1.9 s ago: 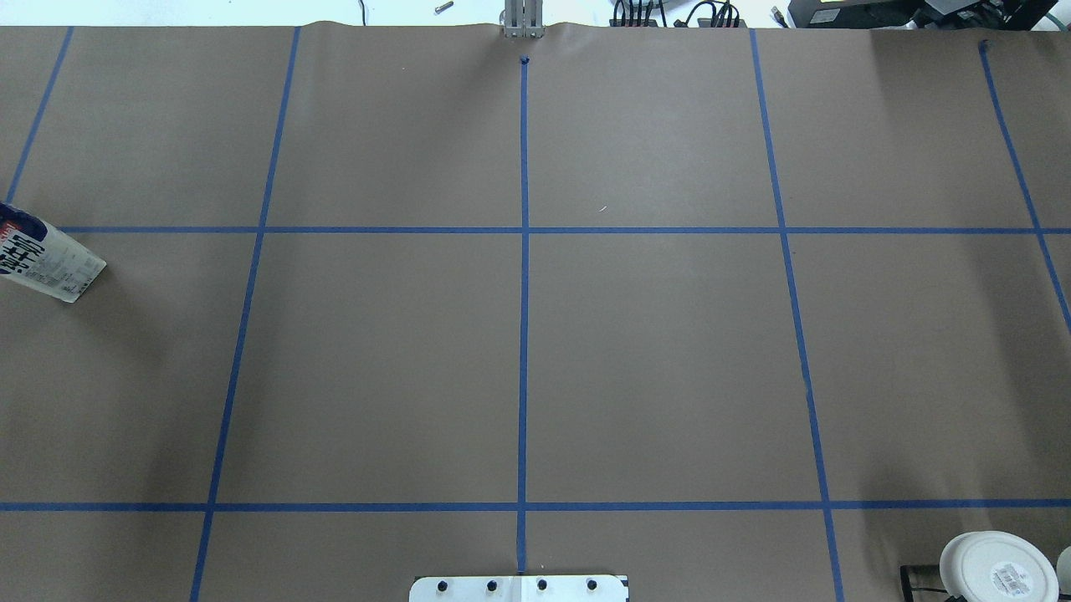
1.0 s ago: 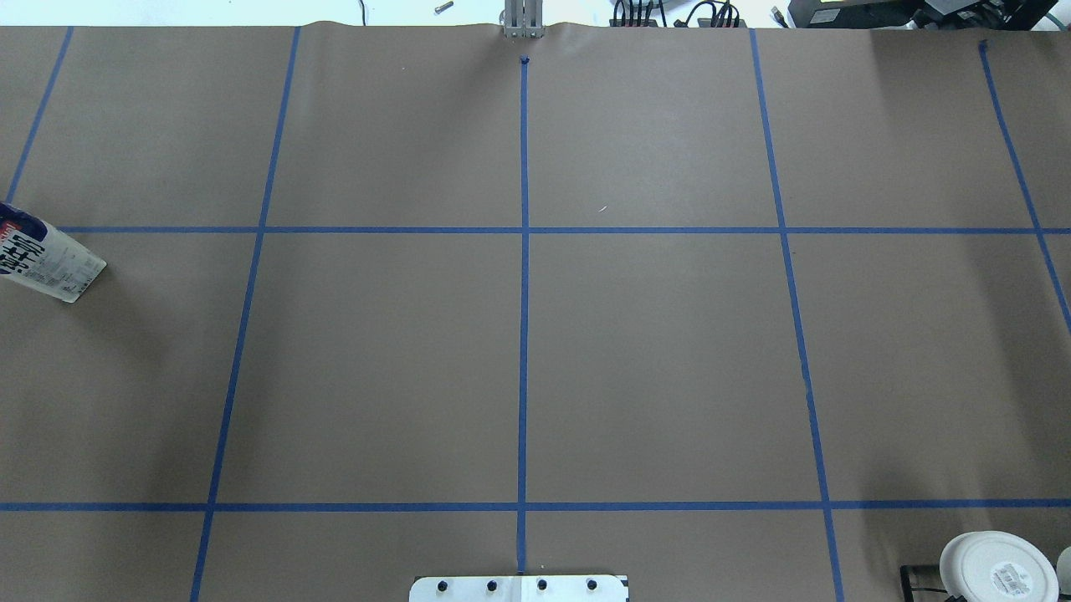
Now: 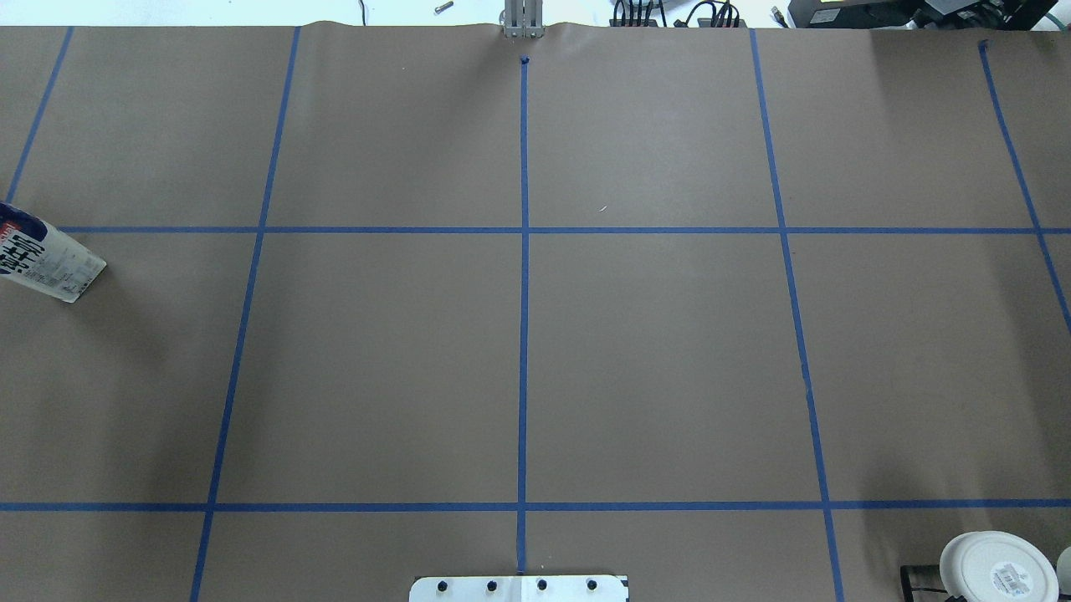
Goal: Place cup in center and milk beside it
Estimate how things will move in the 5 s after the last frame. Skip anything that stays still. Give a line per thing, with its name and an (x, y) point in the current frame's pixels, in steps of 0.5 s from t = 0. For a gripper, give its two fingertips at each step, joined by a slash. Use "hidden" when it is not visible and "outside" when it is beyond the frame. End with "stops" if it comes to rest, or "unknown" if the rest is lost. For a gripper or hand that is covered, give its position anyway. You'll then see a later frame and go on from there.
white mug: hidden hidden hidden hidden (1056, 289) (1003, 200) (870, 186) (722, 207) (577, 281) (525, 328) (527, 327)
right gripper: outside outside outside outside outside (1031, 164)/(1044, 157) (905, 166)/(916, 159) (748, 187)/(758, 181) (595, 263)/(606, 258) (541, 310)/(552, 303) (548, 260)/(563, 249)

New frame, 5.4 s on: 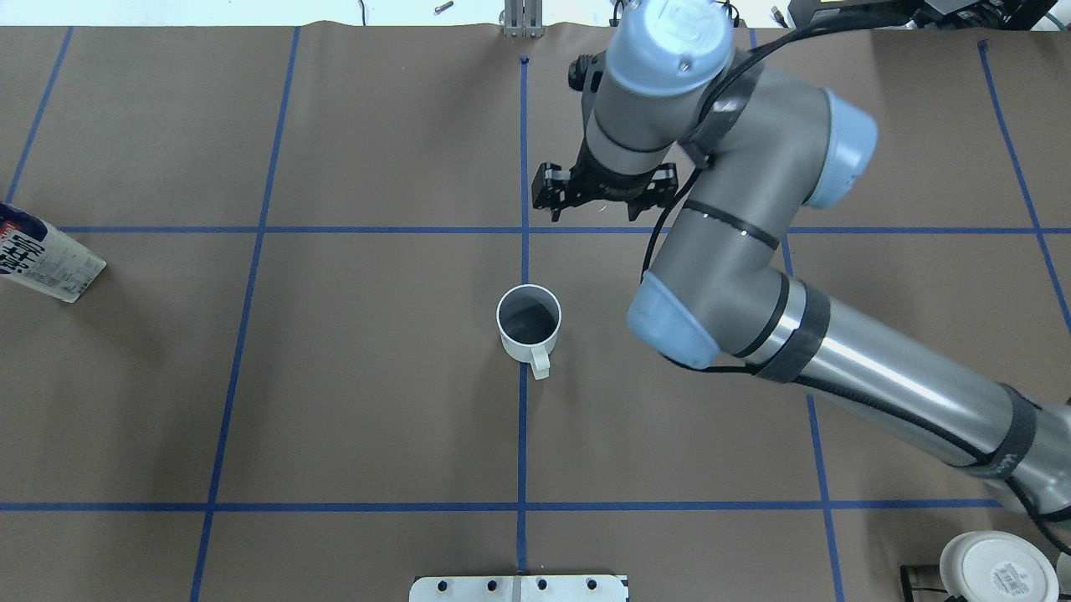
blue and white milk carton: (40, 254) (40, 254) (40, 254) (40, 254) (40, 254) (41, 254) (41, 253) (43, 251) (56, 231) (130, 238) (256, 269)
left gripper: outside outside outside outside outside outside outside outside (3, 204)/(20, 207) (90, 211)/(117, 218) (224, 245)/(253, 248)
right gripper: (554, 216)/(572, 201) (796, 149)/(811, 133) (949, 107)/(962, 90) outside outside outside outside outside outside outside outside

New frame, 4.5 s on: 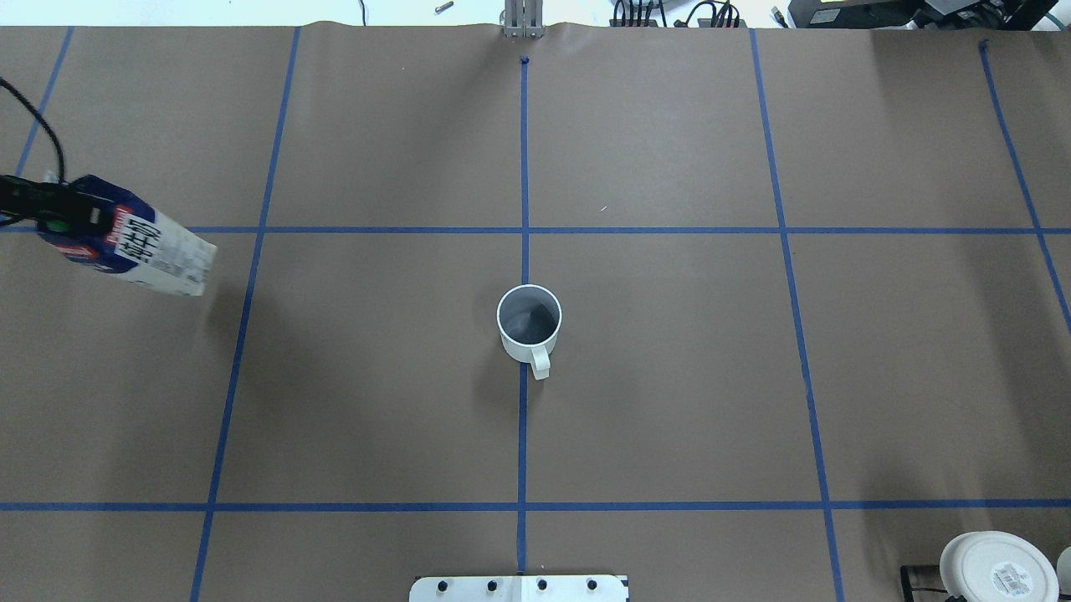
blue and white milk carton: (127, 237) (253, 268) (379, 299) (470, 321) stops
left gripper: (87, 211)/(114, 217) (221, 244)/(250, 247) (355, 277)/(386, 276) (449, 300)/(486, 297) (439, 296)/(496, 293) (379, 217)/(409, 229) (152, 144)/(162, 154) outside outside outside outside

